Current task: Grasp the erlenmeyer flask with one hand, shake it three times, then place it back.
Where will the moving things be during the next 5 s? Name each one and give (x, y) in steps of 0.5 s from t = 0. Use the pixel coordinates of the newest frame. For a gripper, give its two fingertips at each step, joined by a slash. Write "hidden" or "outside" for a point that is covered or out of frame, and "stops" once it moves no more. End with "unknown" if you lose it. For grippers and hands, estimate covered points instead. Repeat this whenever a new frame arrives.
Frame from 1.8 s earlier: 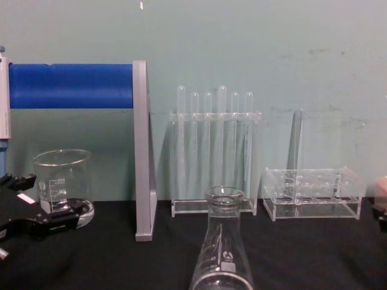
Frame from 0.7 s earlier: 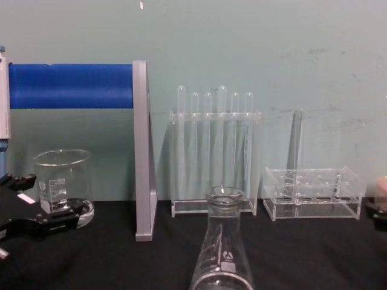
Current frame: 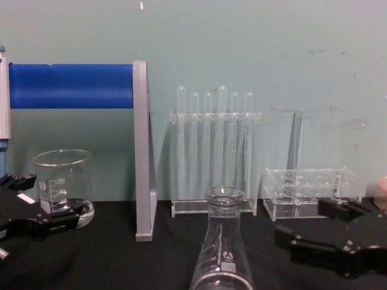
glass erlenmeyer flask: (223, 260) (223, 260) (223, 260) (223, 260) (223, 260) (223, 260) (223, 259) (225, 246) (226, 224) (228, 202) (229, 193)
robot's right gripper: (279, 231)/(320, 203) (246, 240)/(287, 210) (210, 242)/(251, 211) (192, 226)/(234, 197) (186, 220)/(228, 194) (187, 219)/(230, 193) (194, 213)/(221, 197) (199, 211)/(218, 199) (203, 171)/(223, 161) (205, 141)/(225, 131) (207, 140)/(227, 131)

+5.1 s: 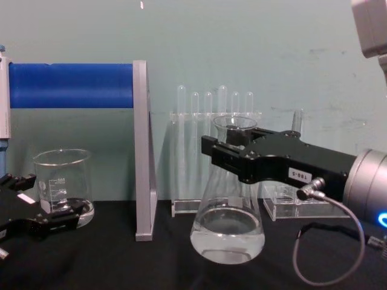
glass erlenmeyer flask: (229, 193) (187, 217) (125, 251) (139, 242) (192, 213) (270, 171) (273, 171) (203, 198) (151, 236) (162, 230) (233, 190)
robot's right gripper: (207, 140)/(227, 131) (159, 158)/(181, 147) (90, 183)/(117, 168) (77, 190)/(106, 174) (179, 145)/(201, 136) (253, 121)/(275, 115) (256, 122)/(277, 116) (183, 141)/(205, 133) (114, 173)/(141, 160) (121, 171)/(147, 159) (215, 134)/(236, 127)

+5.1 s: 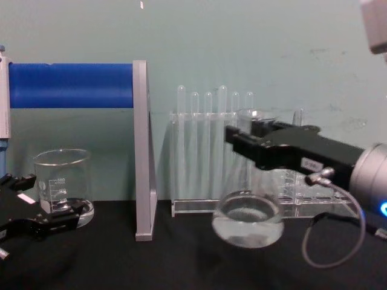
glass erlenmeyer flask: (250, 181) (288, 170) (292, 170) (249, 186) (192, 213) (155, 236) (183, 219) (243, 188) (282, 175) (278, 177) (251, 188)
robot's right gripper: (230, 130)/(251, 123) (274, 121)/(295, 116) (284, 120)/(305, 115) (231, 134)/(252, 127) (168, 153)/(191, 144) (124, 171)/(149, 158) (149, 160)/(173, 150) (228, 132)/(249, 125) (273, 124)/(293, 119) (266, 126)/(286, 120) (230, 136)/(251, 129)

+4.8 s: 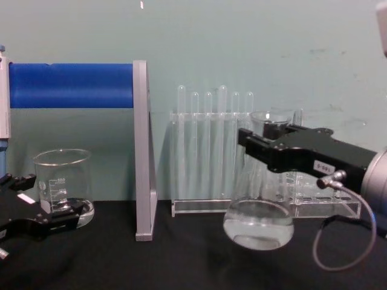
glass erlenmeyer flask: (261, 184) (236, 195) (226, 209) (217, 224) (215, 238) (212, 251) (211, 263) stops
robot's right gripper: (243, 132)/(264, 126) (216, 140)/(237, 133) (207, 150)/(228, 142) (193, 173)/(214, 163) (188, 196)/(209, 184) (185, 206)/(205, 194) (185, 214)/(206, 202) (185, 216)/(206, 204) (179, 220)/(212, 200) (173, 224)/(218, 197) (192, 238)/(235, 208)

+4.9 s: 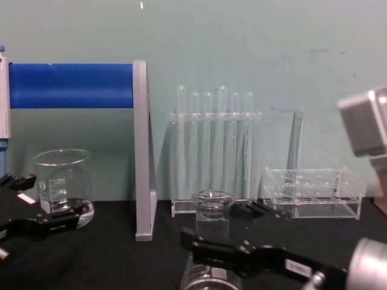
robot's right gripper: (184, 232)/(227, 204) (243, 255)/(280, 221) (306, 195)/(350, 175) (328, 177)/(377, 159) (321, 204)/(366, 179) stops

